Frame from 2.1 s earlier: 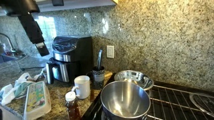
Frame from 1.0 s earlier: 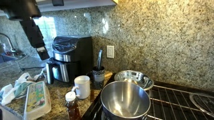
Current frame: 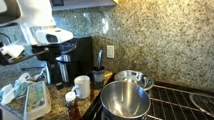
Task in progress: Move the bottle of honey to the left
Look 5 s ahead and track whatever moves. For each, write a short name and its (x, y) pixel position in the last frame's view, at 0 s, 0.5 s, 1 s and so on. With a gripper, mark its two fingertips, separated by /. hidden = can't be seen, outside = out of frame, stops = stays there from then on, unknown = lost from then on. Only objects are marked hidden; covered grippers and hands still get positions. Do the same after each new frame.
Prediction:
gripper: (61, 89)/(57, 77) (63, 96)/(59, 84) (64, 102)/(61, 89) (68, 103)/(65, 90) (71, 107)/(68, 94) (70, 110)/(67, 96) (73, 110)/(69, 96) (73, 111)/(70, 97) (73, 113)/(71, 98) (74, 110)/(72, 101) (74, 110)/(72, 101)

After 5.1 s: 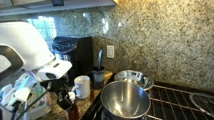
honey bottle with white cap: (72, 107) (67, 99) (63, 84) (62, 78) (58, 70) (52, 68) (47, 66) (40, 63) (34, 62) (30, 66) (27, 67)
gripper: (73, 109)/(71, 100) (68, 99)/(66, 90) (65, 82)/(63, 75) (65, 72)/(61, 67) (62, 67)/(57, 62) (57, 66)/(50, 62) (53, 62)/(45, 59) (47, 59)/(38, 57) (41, 59)/(31, 55) (37, 63)/(26, 61) (34, 64)/(24, 61)

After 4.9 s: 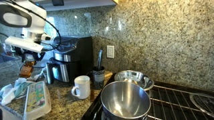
honey bottle with white cap: (27, 68) (28, 65) (29, 65) (32, 68) (36, 71) (39, 74) (41, 76) (41, 77) stops
gripper: (35, 64)/(24, 62) (35, 61)/(24, 58) (34, 61)/(24, 60) (36, 64)/(27, 63) (40, 67)/(31, 67) (43, 70)/(34, 71) (45, 73)/(36, 75) (46, 73)/(36, 75) (48, 72)/(34, 75) (49, 73)/(35, 76) (51, 73)/(38, 76)

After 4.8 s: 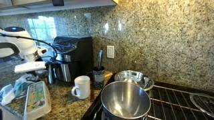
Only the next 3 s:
gripper: (50, 73)/(37, 76) (51, 73)/(38, 75) (50, 70)/(36, 72) (50, 64)/(36, 65) (56, 60)/(41, 59) (67, 65)/(51, 61) (64, 74)/(50, 69)

